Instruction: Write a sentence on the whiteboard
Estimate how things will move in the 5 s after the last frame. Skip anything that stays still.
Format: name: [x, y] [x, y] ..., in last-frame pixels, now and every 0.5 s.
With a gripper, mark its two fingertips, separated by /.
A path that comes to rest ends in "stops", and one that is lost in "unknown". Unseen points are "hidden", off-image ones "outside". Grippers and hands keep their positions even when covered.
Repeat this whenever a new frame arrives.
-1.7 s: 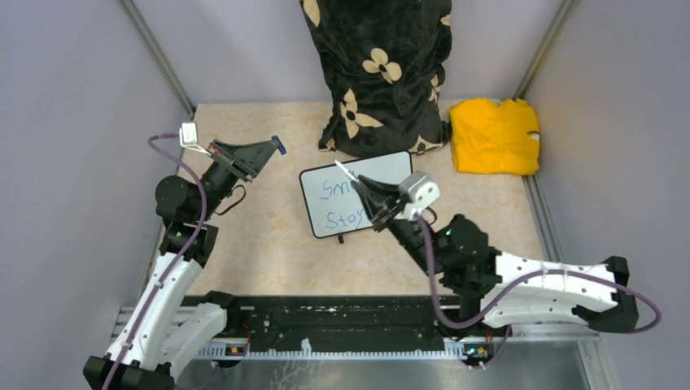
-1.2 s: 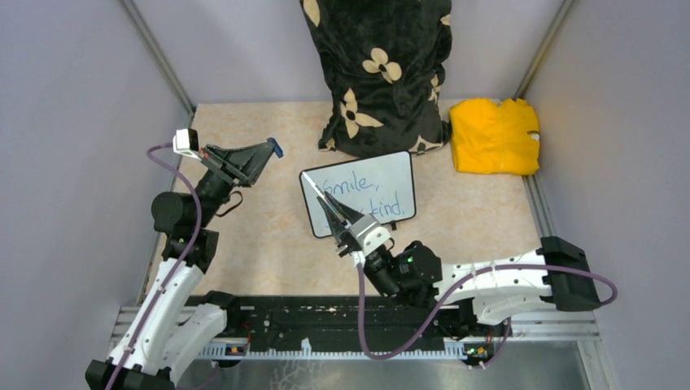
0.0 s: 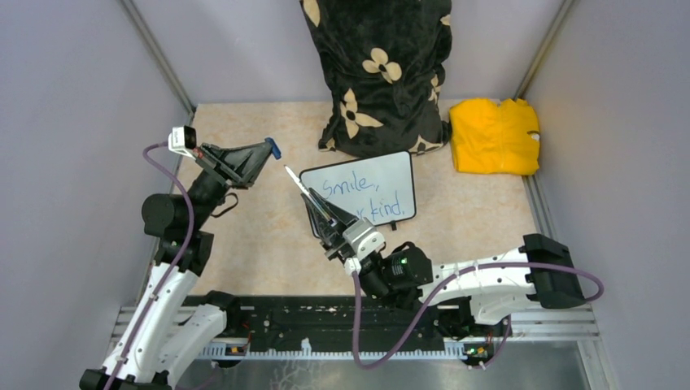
blue marker cap: [273, 149] [276, 150] [277, 152] [278, 153] [279, 155] [281, 156] [284, 155] [289, 153] [293, 153] stops
robot's left gripper: [270, 142]/[270, 142] [273, 144]/[273, 144] [275, 146]/[275, 146] [275, 147]/[275, 147] [276, 148]/[276, 148] [278, 149]/[278, 149] [283, 152]/[283, 152] [286, 147]/[286, 147] [292, 149]/[292, 149] [295, 150]/[295, 150] [299, 152]/[299, 152]
robot's right gripper: [304, 192]/[308, 189] [303, 192]/[307, 189] [301, 193]/[306, 190] [303, 192]/[307, 189] [304, 191]/[308, 188] [302, 191]/[306, 188] [303, 190]/[307, 187] [299, 181]/[304, 178] [302, 179]/[307, 177] stops

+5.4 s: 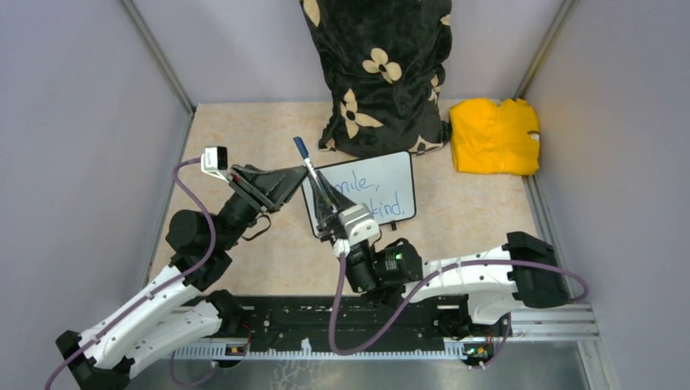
robot's left gripper: [307, 166]/[303, 166] [300, 157]/[293, 161] [311, 148]/[310, 151] [313, 155]/[313, 155] [311, 157]/[311, 157] [308, 162]/[306, 163] [298, 152]/[298, 152] [312, 150]/[312, 150] [320, 171]/[318, 172] [317, 164]/[317, 166] [315, 163]/[317, 165]

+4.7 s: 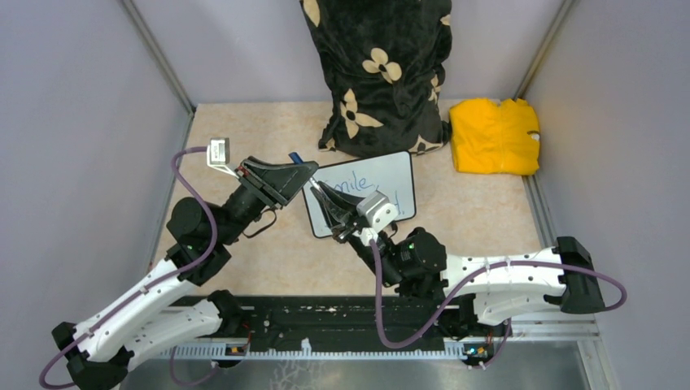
white marker: [317, 186] [318, 184] [318, 184] [303, 180] [271, 182] [273, 213] [270, 218] [271, 218] [273, 216] [278, 214] [283, 212]
blue marker cap: [298, 162] [300, 159] [300, 159] [284, 156] [254, 150] hidden hidden hidden hidden hidden [282, 195]
robot's left gripper: [315, 162]/[316, 163] [317, 166]/[318, 167] [317, 168]/[317, 168] [301, 161]/[301, 161] [267, 167]/[267, 167] [263, 197]/[263, 197] [269, 206]/[269, 206] [271, 209]/[271, 209] [271, 207]/[273, 206] [271, 206]/[277, 204] [266, 207]/[282, 200]
robot's right gripper: [314, 184]/[318, 181] [316, 183]/[320, 180] [316, 184]/[321, 181] [312, 213]/[341, 184] [361, 228]/[388, 203] [368, 239]/[393, 216] [368, 237]/[394, 219] stops

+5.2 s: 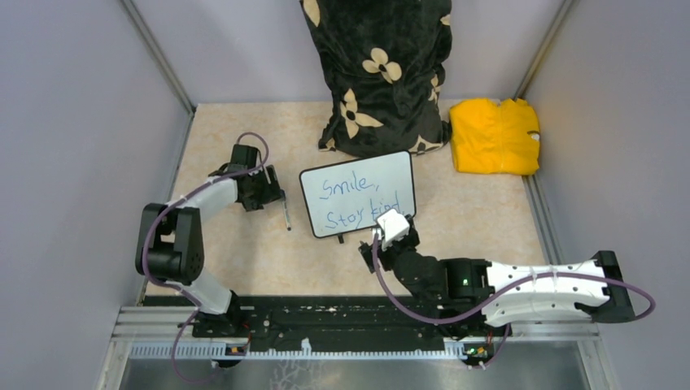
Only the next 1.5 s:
robot's left gripper: [263, 206]/[283, 198] [264, 185]/[287, 177] [277, 166]/[302, 166] [281, 167]/[309, 171]
robot's right gripper: [362, 239]/[388, 222] [361, 203]/[391, 193] [439, 166]/[472, 172] [428, 183]/[463, 187]

